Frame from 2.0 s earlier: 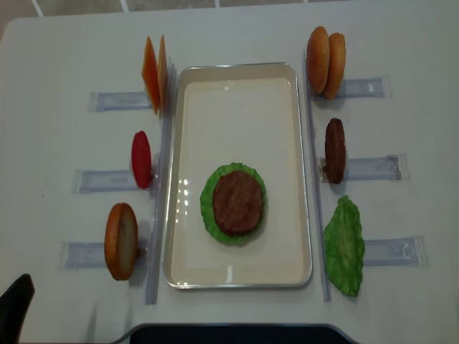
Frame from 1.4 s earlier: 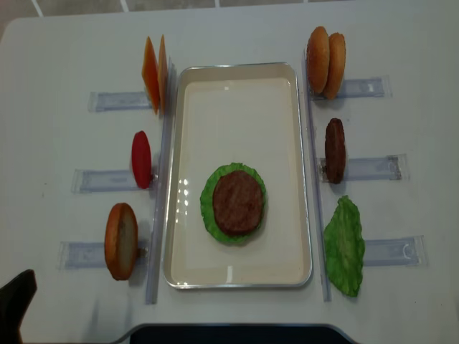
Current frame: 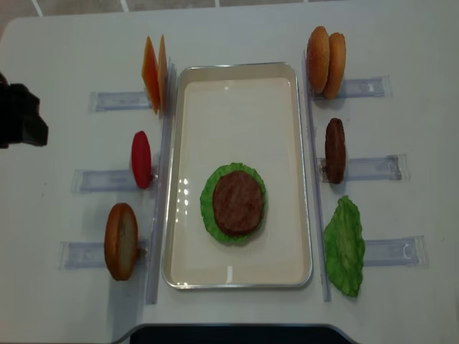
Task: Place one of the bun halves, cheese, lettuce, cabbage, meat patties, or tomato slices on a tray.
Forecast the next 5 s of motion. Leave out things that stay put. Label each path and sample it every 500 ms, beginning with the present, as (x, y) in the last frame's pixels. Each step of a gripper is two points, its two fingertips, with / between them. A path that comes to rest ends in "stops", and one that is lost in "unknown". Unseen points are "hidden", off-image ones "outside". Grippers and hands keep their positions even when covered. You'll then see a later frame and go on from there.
black gripper: (44, 143)/(47, 128) (50, 102)/(61, 90) (56, 61)/(76, 53) (62, 20)/(91, 15) (99, 28)/(128, 25) (138, 38)/(166, 37) (145, 51)/(173, 51) (151, 64)/(178, 65) (155, 72)/(178, 74) (158, 72)/(170, 73) (157, 63)/(163, 64)

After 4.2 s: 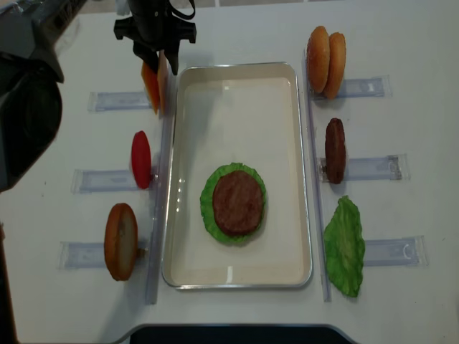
orange cheese slice: (162, 75) (162, 76) (160, 68) (149, 34) (146, 32) (147, 58) (168, 107) (200, 144) (229, 168) (244, 175) (246, 184)
black gripper: (156, 72)/(175, 74) (159, 71)/(167, 72) (155, 57)/(161, 59) (145, 29)/(150, 31) (140, 23)/(146, 25) (140, 52)/(146, 53) (160, 105)/(167, 104) (193, 142)/(199, 141) (222, 164)/(228, 163) (237, 172)/(243, 171) (239, 180)/(245, 179)

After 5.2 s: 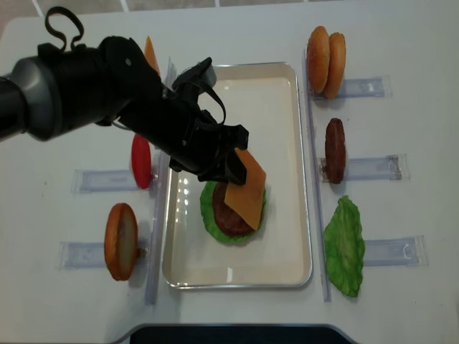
orange cheese slice: (245, 188) (242, 188) (240, 189) (237, 191) (235, 193) stops
black gripper: (238, 184)/(245, 183) (234, 184)/(240, 183) (231, 185)/(237, 183) (219, 187)/(244, 184) (209, 194)/(237, 190) (186, 177)/(217, 179) (163, 160)/(197, 169) (148, 148)/(183, 157) (135, 138)/(171, 144) (122, 127)/(158, 131) (95, 120)/(131, 121)

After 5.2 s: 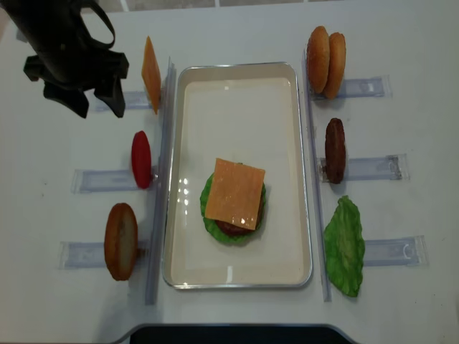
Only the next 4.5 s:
black gripper: (85, 118)/(120, 117) (61, 118)/(97, 116) (49, 120)/(85, 120) (40, 163)/(62, 154) (32, 205)/(39, 188) (19, 246)/(22, 227) (22, 282)/(22, 263) (21, 289)/(20, 272) (17, 289)/(15, 273) (14, 289)/(11, 274)

